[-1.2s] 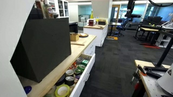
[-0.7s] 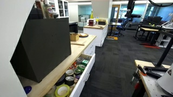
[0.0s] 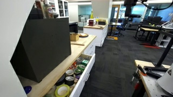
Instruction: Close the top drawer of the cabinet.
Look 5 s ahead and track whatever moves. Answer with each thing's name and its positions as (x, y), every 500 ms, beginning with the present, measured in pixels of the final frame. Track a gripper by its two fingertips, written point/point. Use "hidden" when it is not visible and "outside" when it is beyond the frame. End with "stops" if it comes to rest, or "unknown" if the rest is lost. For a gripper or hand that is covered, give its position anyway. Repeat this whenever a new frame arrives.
gripper: (126, 24)/(125, 23) (117, 34)/(117, 36) (114, 42)/(114, 45) (114, 42)/(114, 46) (110, 53)/(110, 58) (105, 62)/(104, 68) (100, 66)/(98, 72) (99, 67)/(97, 73) (101, 71)/(99, 77) (98, 75)/(96, 82) (94, 76)/(91, 82)

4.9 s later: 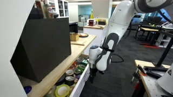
white top drawer: (77, 77) (77, 77) (77, 77) (77, 77) (77, 77) (76, 76) (73, 76) (71, 76) (68, 75) (67, 75) (67, 75)
gripper: (94, 76)/(92, 82) (92, 74)/(89, 80) (91, 73)/(88, 79) (90, 73)/(87, 79) (89, 73)/(86, 79) (87, 72)/(85, 78) (85, 72)/(82, 78) (79, 70)/(76, 76) (75, 69)/(72, 74) (74, 69)/(70, 74) (80, 70)/(76, 75)

